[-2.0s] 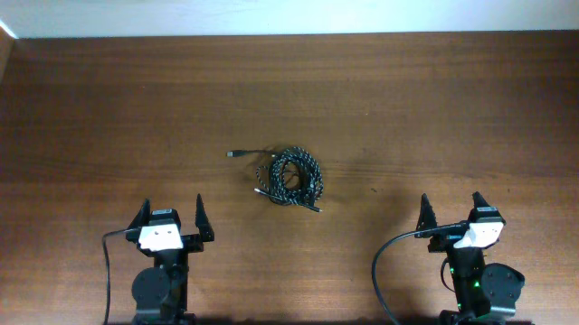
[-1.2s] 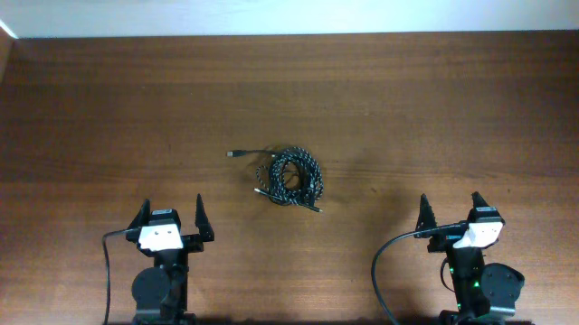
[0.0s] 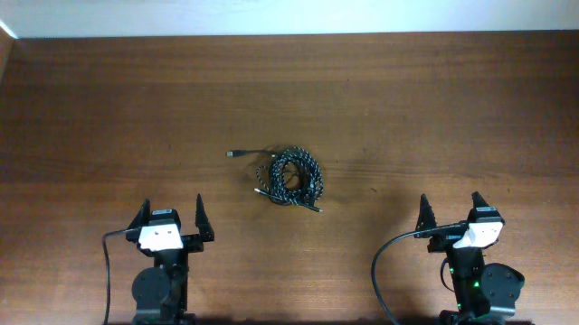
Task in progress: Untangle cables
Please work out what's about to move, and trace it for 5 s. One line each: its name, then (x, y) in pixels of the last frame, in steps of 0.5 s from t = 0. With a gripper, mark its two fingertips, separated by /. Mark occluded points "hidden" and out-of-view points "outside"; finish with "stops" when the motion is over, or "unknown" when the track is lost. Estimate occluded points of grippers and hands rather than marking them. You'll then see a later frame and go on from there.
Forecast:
robot's left gripper: (149, 200)/(198, 196) (149, 201)/(198, 196) (149, 200)/(198, 196) (191, 193)/(236, 208) (213, 188)/(254, 210) (230, 188)/(267, 220) (210, 178)/(252, 195) (196, 175)/(240, 178) (249, 171)/(291, 179) (248, 159)/(288, 169) (269, 162)/(295, 170)

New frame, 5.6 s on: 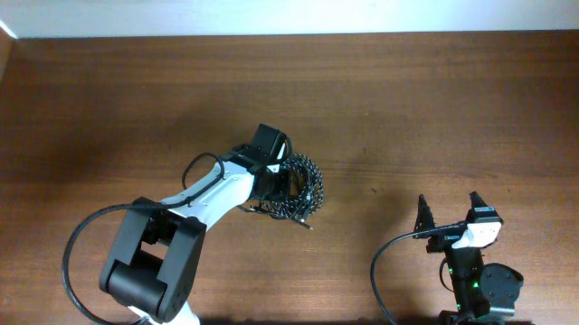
black-and-white braided cable: (295, 188) (322, 176) (334, 167) (339, 163) (347, 168) (356, 174) (350, 172) (332, 162) (315, 153) (349, 153) (340, 174)
plain black cable: (289, 191) (313, 185) (325, 176) (330, 174) (340, 177) (352, 181) (349, 178) (336, 170) (323, 162) (351, 172) (345, 195)
robot's left gripper: (277, 189)/(280, 189) (302, 178)/(303, 178) (317, 167)/(317, 168) (316, 155)/(317, 156) (332, 176)/(333, 176) (277, 163)/(316, 171) (346, 188)/(346, 188) (278, 148)/(278, 148) (300, 158)/(301, 158) (265, 198)/(267, 198) (213, 184)/(251, 154)
robot's right gripper: (422, 196)/(470, 193) (422, 196)/(470, 193) (384, 220)/(411, 203) (383, 187)/(406, 172) (367, 179)/(368, 179) (398, 161)/(398, 161) (355, 181)/(355, 181) (399, 195)/(404, 199) (319, 193)/(328, 188) (361, 158)/(361, 158) (322, 206)/(322, 206)

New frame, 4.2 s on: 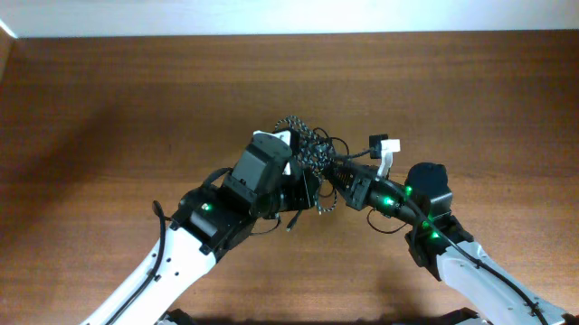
black-and-white braided cable: (309, 155) (375, 151) (318, 189) (299, 206) (300, 198) (281, 184) (260, 183) (276, 179) (299, 199) (356, 179) (275, 242)
plain black cable: (318, 168) (373, 175) (327, 209) (314, 222) (316, 210) (302, 194) (281, 186) (285, 189) (303, 209) (351, 182) (294, 251)
robot's left gripper: (319, 179)/(320, 179) (194, 192)/(242, 176) (224, 167)/(264, 147) (263, 174)/(299, 163) (288, 192)/(288, 192) (156, 202)/(157, 201) (155, 201)/(182, 164) (270, 164)/(271, 163) (307, 187)/(308, 187) (241, 212)/(241, 212) (269, 201)/(288, 192)
robot's right gripper: (324, 169)/(325, 169) (390, 162)/(390, 162) (321, 206)/(321, 206) (321, 207)/(321, 206) (323, 210)/(323, 209) (377, 187)/(379, 187) (322, 181)/(340, 180) (323, 197)/(344, 194) (327, 197)/(327, 197) (395, 163)/(395, 163) (294, 217)/(294, 216)

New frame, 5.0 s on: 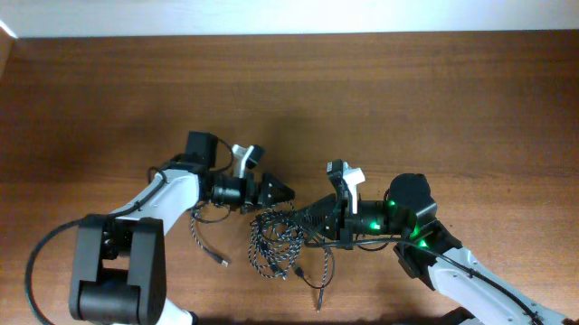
black-and-white braided cable: (275, 242) (292, 225) (295, 222) (298, 187) (312, 168) (315, 189) (299, 219) (278, 205) (245, 183) (269, 193) (285, 189)
plain black cable: (294, 251) (301, 249) (302, 248) (306, 205) (317, 181) (319, 198) (305, 220) (297, 210) (281, 196) (292, 206) (301, 219)
robot's left gripper: (269, 201)/(288, 192) (243, 211)/(270, 200) (256, 253)/(264, 246) (290, 174)/(291, 173) (308, 185)/(309, 186) (275, 179)/(276, 203) (292, 217)/(301, 207) (265, 169)/(265, 169) (218, 177)/(218, 177) (284, 193)/(284, 193) (254, 193)/(275, 185)
robot's right gripper: (294, 217)/(294, 216) (298, 190)/(298, 189) (328, 175)/(337, 172) (321, 218)/(332, 217) (333, 189)/(333, 189) (311, 211)/(311, 211) (310, 217)/(310, 217) (324, 205)/(325, 205) (296, 253)/(297, 229) (300, 193)/(300, 193) (293, 199)/(294, 199)

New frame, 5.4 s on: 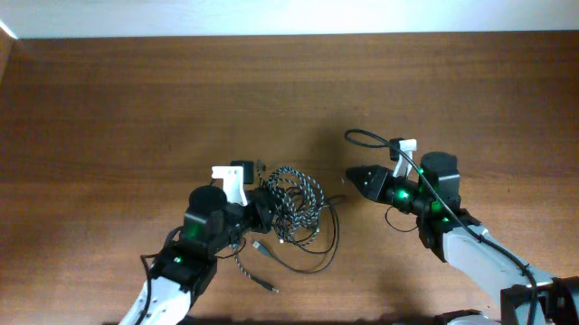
black-and-white braided cable: (291, 206) (294, 186) (328, 168) (351, 165) (327, 184) (311, 193) (311, 183) (309, 180) (308, 176) (296, 175) (280, 178)
plain black cable: (306, 230) (298, 213) (321, 188) (338, 173) (316, 182) (303, 188) (308, 188) (310, 187) (312, 186) (305, 187) (293, 192)
robot's left gripper: (283, 192)/(283, 192) (287, 188)/(287, 188) (308, 227)/(321, 230) (273, 197)/(296, 179) (276, 186)/(298, 173) (293, 220)/(295, 219) (309, 157)/(315, 154) (265, 154)/(270, 155) (290, 197)/(303, 170) (304, 183)/(304, 182) (251, 181)/(251, 181)
robot's right gripper: (347, 170)/(351, 170) (293, 205)/(298, 204) (377, 147)/(392, 154) (336, 163)/(336, 163) (301, 210)/(301, 210) (338, 176)/(341, 176) (326, 197)/(363, 195) (330, 186)/(331, 186) (333, 192)/(333, 192) (345, 197)/(349, 198) (286, 189)/(304, 181)

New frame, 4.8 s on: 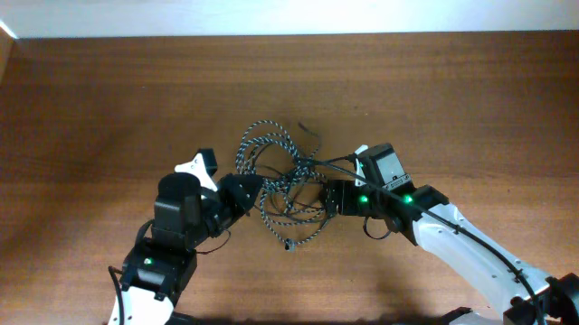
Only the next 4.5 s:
black-and-white braided cable: (280, 179) (279, 176) (283, 186) (285, 191) (290, 176) (290, 176) (290, 176) (261, 191) (291, 204) (279, 191)
plain black cable: (293, 188) (293, 199) (296, 216) (299, 226) (309, 217) (309, 217) (309, 217) (309, 217) (322, 240) (317, 219)
robot's left gripper: (263, 177)/(263, 177) (271, 178)/(272, 178) (278, 198)/(278, 197) (274, 190)/(275, 189) (277, 163)/(278, 163) (277, 166)/(277, 165) (276, 167)/(277, 167) (236, 212)/(256, 179) (312, 172)/(312, 172) (242, 159)/(249, 145)
robot's right gripper: (324, 193)/(356, 195) (284, 201)/(302, 189) (327, 171)/(329, 168) (281, 194)/(298, 197) (297, 190)/(304, 200) (285, 173)/(289, 186) (279, 175)/(281, 182) (339, 185)/(339, 185) (297, 189)/(297, 189) (350, 158)/(352, 157)

